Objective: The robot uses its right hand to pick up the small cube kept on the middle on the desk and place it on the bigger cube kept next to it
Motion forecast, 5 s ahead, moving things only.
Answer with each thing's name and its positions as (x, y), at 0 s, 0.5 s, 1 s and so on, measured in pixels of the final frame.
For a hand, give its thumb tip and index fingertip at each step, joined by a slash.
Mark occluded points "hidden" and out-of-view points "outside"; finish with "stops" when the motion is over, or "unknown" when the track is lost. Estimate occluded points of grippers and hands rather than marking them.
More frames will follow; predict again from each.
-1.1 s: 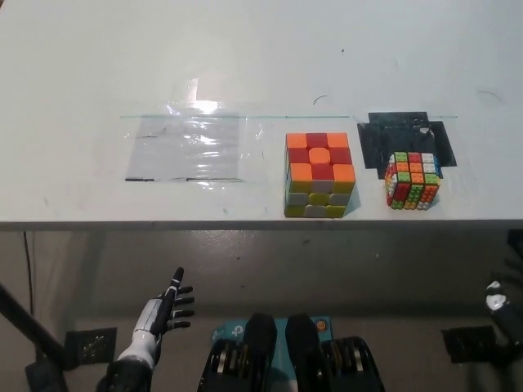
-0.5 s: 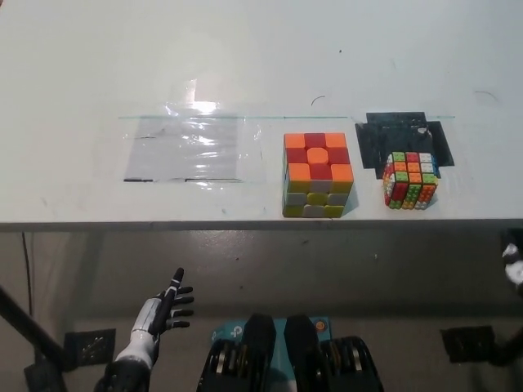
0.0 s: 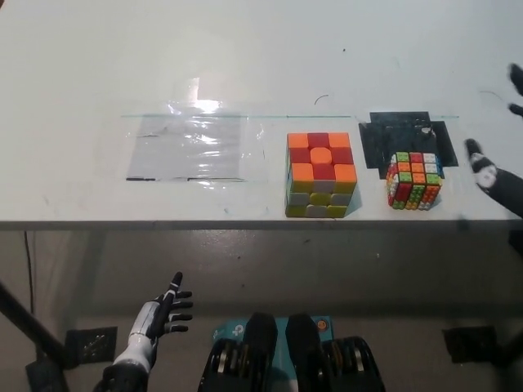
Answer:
small Rubik's cube: (413, 180) (413, 180) (413, 180) (416, 173) (416, 168) (411, 164) (399, 164) (390, 166) (383, 168) (387, 162) (391, 121)
left robot hand: (179, 274)/(191, 294) (175, 269)/(188, 291) (177, 265)/(189, 286) (177, 264)/(189, 285) (177, 262)/(190, 283) (177, 260)/(189, 279) (176, 252)/(187, 271) (177, 253)/(187, 272) (177, 252)/(187, 271) (177, 258)/(187, 277) (175, 265)/(186, 283)
right robot hand: (469, 140)/(510, 106) (390, 189)/(413, 105) (378, 204)/(391, 130) (387, 191)/(391, 129) (394, 184)/(396, 123) (393, 185)/(398, 121) (386, 180)/(401, 126) (376, 180)/(390, 131) (369, 183)/(384, 134) (373, 176)/(385, 127) (378, 139)/(389, 82)

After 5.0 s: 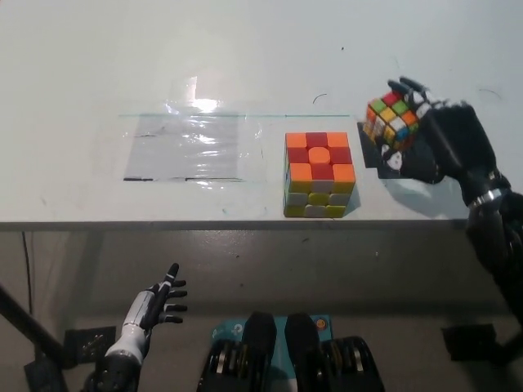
small Rubik's cube: (391, 121) (369, 96) (328, 107) (318, 122) (322, 129) (318, 138) (317, 140) (315, 135) stops
right robot hand: (378, 139)/(389, 82) (354, 117)/(364, 55) (314, 128)/(322, 66) (305, 142)/(312, 82) (307, 150)/(315, 85) (300, 162)/(310, 88) (298, 164)/(308, 88) (305, 162)/(311, 90) (301, 187)/(306, 90) (324, 197)/(331, 97) (363, 210)/(376, 107)

